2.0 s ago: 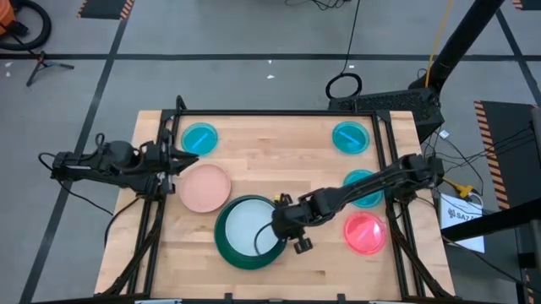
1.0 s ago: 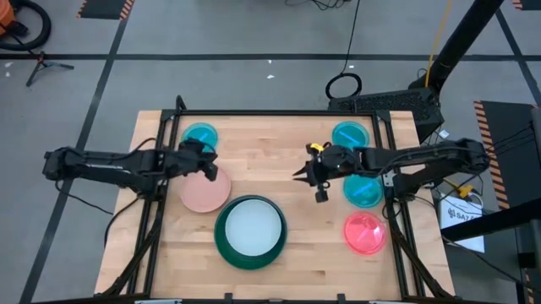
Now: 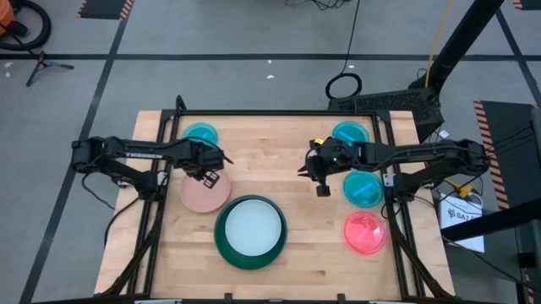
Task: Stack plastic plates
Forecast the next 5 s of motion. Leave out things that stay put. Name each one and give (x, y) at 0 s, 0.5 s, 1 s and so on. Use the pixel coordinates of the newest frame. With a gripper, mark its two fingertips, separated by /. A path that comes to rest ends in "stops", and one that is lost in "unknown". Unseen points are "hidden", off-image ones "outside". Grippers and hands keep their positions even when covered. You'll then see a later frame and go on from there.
pale pink plate: (205, 187) (205, 187) (205, 187) (205, 187) (205, 187) (205, 187) (209, 184) (214, 179) (223, 165) (237, 153) (247, 152)
robot's left gripper: (198, 171)/(200, 173) (195, 165)/(199, 168) (191, 158)/(196, 161) (187, 159)/(193, 163) (192, 163)/(197, 167) (194, 164)/(198, 168) (192, 170)/(197, 174) (194, 167)/(195, 167) (202, 149)/(203, 149) (218, 137)/(218, 137) (227, 139)/(227, 139)
robot's right gripper: (298, 174)/(297, 171) (298, 174)/(298, 171) (300, 175)/(300, 173) (300, 175)/(300, 173) (300, 175)/(300, 173) (300, 175)/(300, 173) (300, 175)/(300, 173) (300, 175)/(300, 173) (298, 174)/(298, 172) (282, 162)/(283, 158) (277, 154)/(282, 149)

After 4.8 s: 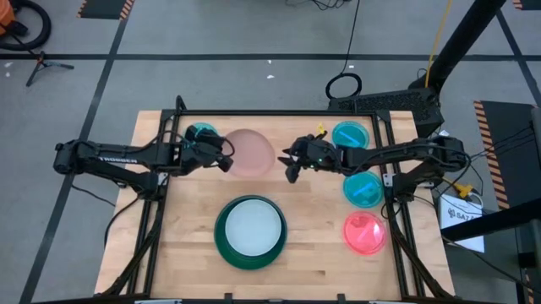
pale pink plate: (248, 154) (246, 149) (244, 144) (247, 145) (249, 148) (252, 151) (256, 155) (259, 160) (261, 165) (265, 185) (264, 201)
robot's left gripper: (226, 138)/(226, 138) (227, 137)/(228, 137) (221, 131)/(221, 131) (223, 130)/(223, 131) (229, 134)/(230, 134) (230, 135)/(232, 137) (227, 135)/(234, 142) (229, 136)/(238, 147) stops
robot's right gripper: (278, 157)/(282, 151) (274, 155)/(279, 150) (274, 149)/(279, 145) (271, 146)/(276, 141) (268, 146)/(272, 141) (270, 144)/(270, 143) (275, 147)/(275, 146) (277, 148)/(277, 148) (279, 152)/(279, 151) (279, 170)/(279, 170) (279, 185)/(279, 184)

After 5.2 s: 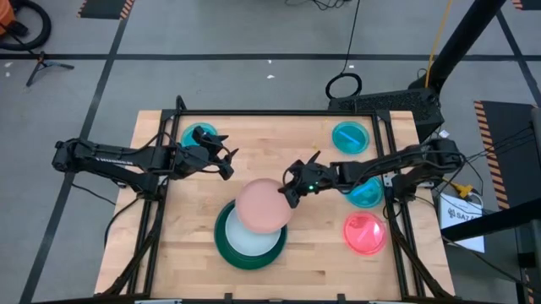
pale pink plate: (264, 206) (263, 209) (254, 227) stops
translucent blue plate: (363, 188) (363, 188) (363, 188) (363, 188) (363, 188) (363, 188) (355, 186) (338, 180) (314, 188) (287, 205) (260, 223)
robot's right gripper: (277, 190)/(278, 189) (274, 192)/(277, 187) (273, 194)/(277, 188) (290, 189)/(295, 185) (343, 186)/(350, 183) (340, 187)/(347, 184) (342, 188)/(344, 188) (330, 186)/(331, 186) (288, 198)/(288, 198) (278, 226)/(278, 226) (274, 232)/(273, 229)

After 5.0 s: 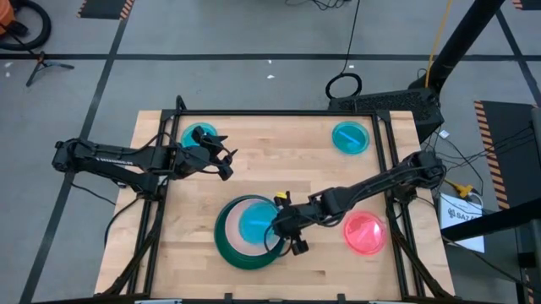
translucent blue plate: (260, 223) (250, 226) stops
translucent blue plate: (350, 138) (350, 138) (350, 138) (350, 138) (350, 138) (350, 137) (351, 136) (344, 139) (312, 157) (279, 176) (266, 199)
robot's right gripper: (274, 232)/(273, 229) (280, 226)/(278, 220) (303, 184)/(304, 179) (314, 157)/(315, 152) (329, 150)/(332, 147) (331, 143)/(336, 140) (331, 145)/(336, 142) (333, 144)/(333, 144) (318, 152)/(318, 152) (286, 193)/(286, 193) (269, 231)/(269, 231)

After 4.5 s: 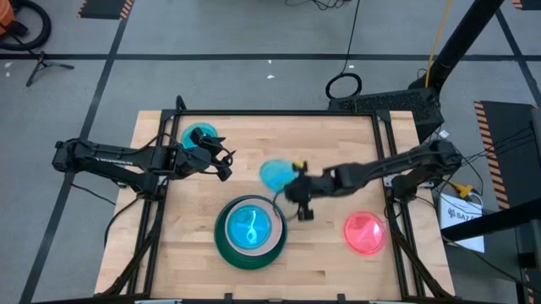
translucent blue plate: (279, 176) (266, 199) (254, 222) (252, 227) stops
robot's left gripper: (226, 138)/(235, 151) (226, 138)/(236, 151) (226, 139)/(236, 151) (219, 145)/(229, 154) (220, 149)/(231, 156) (215, 149)/(226, 155) (214, 149)/(225, 156) (214, 149)/(224, 156) (213, 148)/(223, 155) (208, 140)/(218, 147) (206, 139)/(216, 146)
robot's right gripper: (286, 193)/(286, 193) (269, 231)/(269, 231) (269, 241)/(268, 238) (291, 225)/(289, 221) (299, 187)/(299, 184) (311, 178)/(311, 175) stops

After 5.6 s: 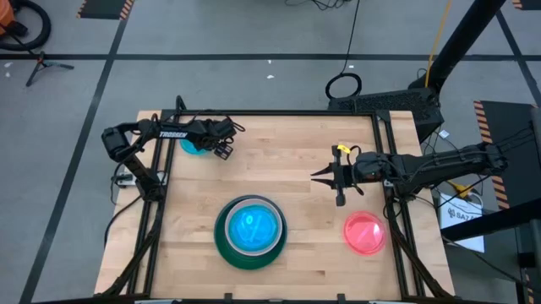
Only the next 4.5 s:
translucent blue plate: (197, 139) (197, 139) (198, 139) (201, 140) (206, 144) (220, 159) (237, 176) (254, 193) (256, 216) (255, 226)
robot's left gripper: (208, 140)/(218, 147) (209, 141)/(218, 146) (212, 142)/(216, 145) (215, 145)/(216, 146) (220, 152)/(220, 152) (233, 154)/(233, 154) (245, 166)/(245, 166) (252, 199)/(252, 199) (246, 231)/(246, 231) (250, 240)/(250, 241)

